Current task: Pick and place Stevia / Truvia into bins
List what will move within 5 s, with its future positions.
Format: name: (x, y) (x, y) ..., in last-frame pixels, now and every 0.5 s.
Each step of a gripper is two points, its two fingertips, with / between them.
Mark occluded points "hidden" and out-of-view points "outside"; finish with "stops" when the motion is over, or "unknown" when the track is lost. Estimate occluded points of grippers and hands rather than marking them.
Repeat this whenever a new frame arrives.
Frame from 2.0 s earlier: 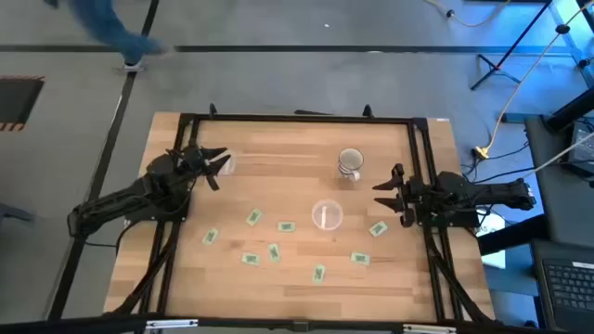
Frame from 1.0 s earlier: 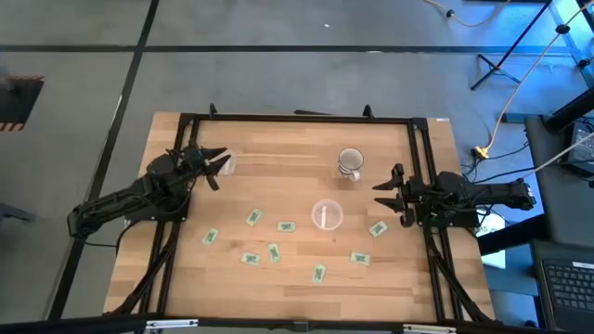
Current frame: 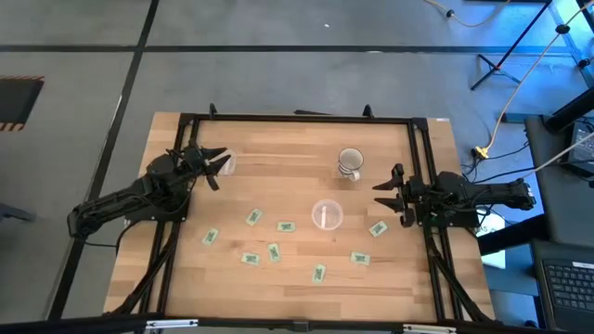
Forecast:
robot's right gripper: (375, 199)/(373, 189) (376, 201)/(373, 192) (375, 203)/(372, 193) (374, 204)/(372, 193) (374, 196)/(373, 185) (363, 211)/(361, 201) (378, 226)/(383, 217) (384, 234)/(382, 224) (378, 236)/(374, 227) stops

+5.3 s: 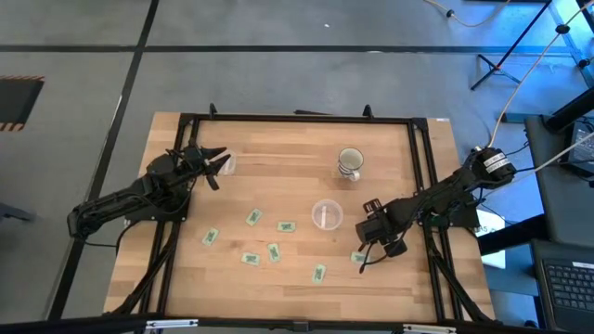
robot's right gripper: (379, 236)/(375, 227) (378, 235)/(376, 229) (371, 232)/(369, 229) (360, 224)/(360, 222) (325, 210)/(325, 208) (327, 214)/(327, 212) (327, 218)/(325, 215) (329, 221)/(327, 212) (350, 245)/(349, 235) (358, 264)/(359, 255) (359, 266)/(361, 257)

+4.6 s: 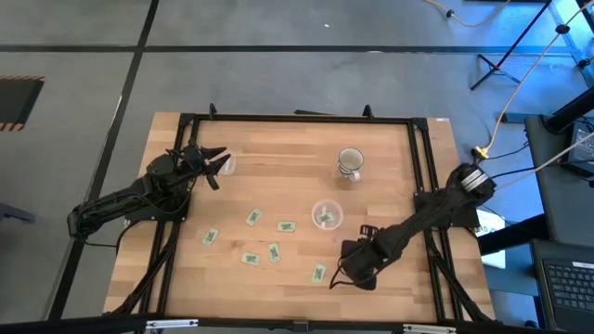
robot's right gripper: (358, 265)/(359, 256) (359, 266)/(361, 257) (359, 263)/(361, 256) (360, 260)/(361, 257) (340, 229)/(341, 226) (328, 212)/(328, 209) (326, 214)/(327, 211) (326, 218)/(327, 215) (327, 220)/(328, 215) (328, 243)/(325, 234) (314, 260)/(311, 250)

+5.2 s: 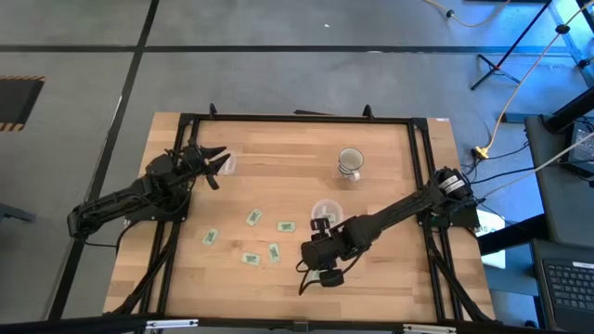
robot's right gripper: (314, 262)/(312, 252) (306, 266)/(304, 256) (312, 276)/(306, 261) (320, 281)/(313, 267) (322, 279)/(315, 265) (322, 280)/(315, 267) (322, 280)/(316, 267) (320, 278)/(316, 269) (321, 277)/(317, 269) (323, 273)/(319, 264) (322, 230)/(323, 221)

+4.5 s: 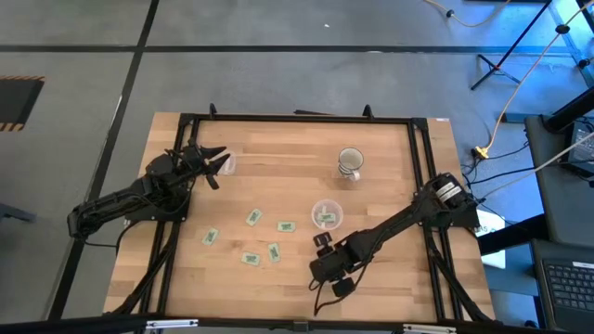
robot's left gripper: (227, 148)/(230, 154) (227, 148)/(230, 154) (227, 149)/(230, 154) (227, 149)/(231, 155) (227, 149)/(231, 155) (227, 149)/(231, 155) (227, 149)/(231, 155) (227, 148)/(230, 154) (227, 148)/(230, 154) (238, 166)/(238, 178) (271, 192)/(268, 205)
robot's right gripper: (323, 273)/(319, 264) (322, 230)/(323, 221) (326, 216)/(328, 207) (326, 219)/(327, 211) (326, 220)/(328, 211) (326, 220)/(328, 211) (331, 219)/(334, 208) (343, 206)/(347, 194) (349, 201)/(352, 190) (359, 192)/(361, 180) (358, 188)/(362, 176)

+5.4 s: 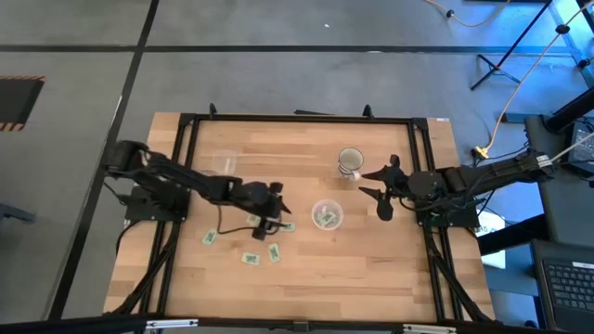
green sweetener packet: (286, 226) (286, 226) (286, 226) (286, 226) (286, 226) (299, 223) (312, 220) (326, 217) stops
robot's left gripper: (292, 214)/(288, 225) (291, 221)/(288, 232) (289, 221)/(286, 232) (287, 223)/(285, 230) (287, 224)/(285, 229) (290, 222)/(288, 227) (314, 205)/(313, 211) (331, 214)/(329, 220) (333, 209)/(332, 215) stops

